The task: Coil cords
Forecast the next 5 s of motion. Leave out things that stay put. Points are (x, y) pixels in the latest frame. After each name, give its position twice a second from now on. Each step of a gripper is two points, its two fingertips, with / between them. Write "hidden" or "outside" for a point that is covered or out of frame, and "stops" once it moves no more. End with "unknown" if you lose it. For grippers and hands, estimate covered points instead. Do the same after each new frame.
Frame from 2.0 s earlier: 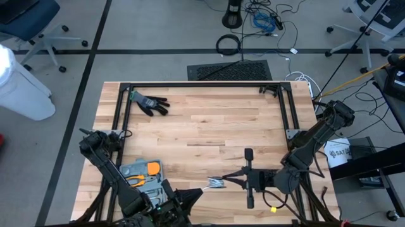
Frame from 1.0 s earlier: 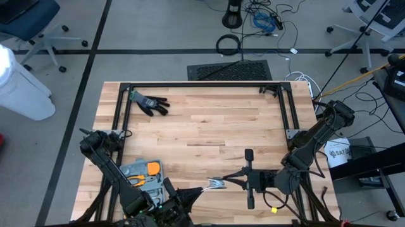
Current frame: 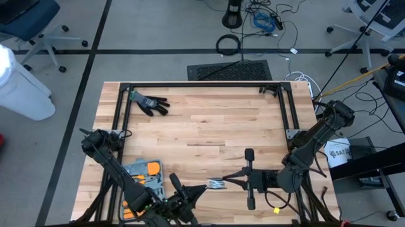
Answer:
black spool of silver wire: (216, 183) (216, 183) (217, 184) (217, 184) (217, 184) (217, 184) (218, 184) (217, 175) (215, 167) (208, 162) (204, 159)
robot's left gripper: (206, 186)/(206, 186) (210, 184)/(211, 186) (199, 191)/(200, 194) (200, 188)/(201, 191) (206, 189)/(206, 189) (210, 189)/(210, 189) (209, 189)/(210, 193) (197, 196)/(199, 201) (187, 201)/(189, 206) (184, 199)/(186, 204) (184, 198)/(187, 203)
robot's right gripper: (223, 178)/(223, 178) (223, 178)/(223, 178) (223, 178)/(223, 178) (223, 178)/(223, 178) (223, 178)/(223, 178) (223, 178)/(223, 178) (223, 178)/(223, 178) (223, 172)/(223, 172) (219, 166)/(219, 166) (210, 161)/(210, 161) (205, 161)/(205, 161)

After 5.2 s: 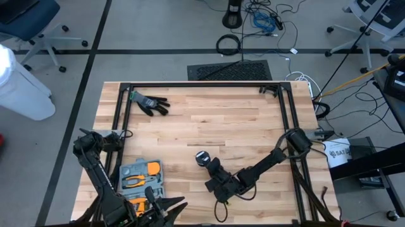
robot's left gripper: (184, 198)/(187, 203) (184, 198)/(187, 203) (184, 198)/(187, 203) (186, 193)/(189, 199) (198, 178)/(200, 184) (204, 160)/(204, 160) (218, 152)/(218, 152) (213, 145)/(213, 145) (190, 139)/(190, 139) (178, 140)/(178, 140) (173, 142)/(173, 142)
robot's right gripper: (203, 161)/(203, 161) (201, 159)/(201, 159) (202, 161)/(201, 158) (211, 166)/(211, 160) (236, 175)/(235, 169) (254, 154)/(254, 154) (254, 159)/(254, 159) (252, 158)/(252, 158) (251, 156)/(251, 156) (250, 154)/(250, 154) (249, 153)/(249, 153)

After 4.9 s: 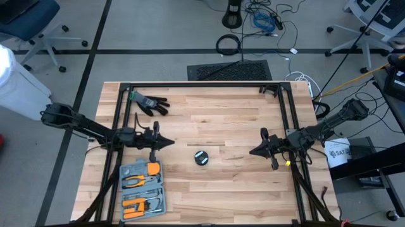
robot's left gripper: (174, 143)/(174, 143) (171, 143)/(171, 143) (166, 140)/(166, 140) (161, 138)/(161, 138) stops
robot's right gripper: (249, 153)/(249, 153) (249, 151)/(249, 151) (253, 149)/(253, 149) (256, 144)/(256, 144) (256, 145)/(256, 145) (255, 145)/(255, 145) (253, 139)/(253, 139) (253, 136)/(253, 136) stops

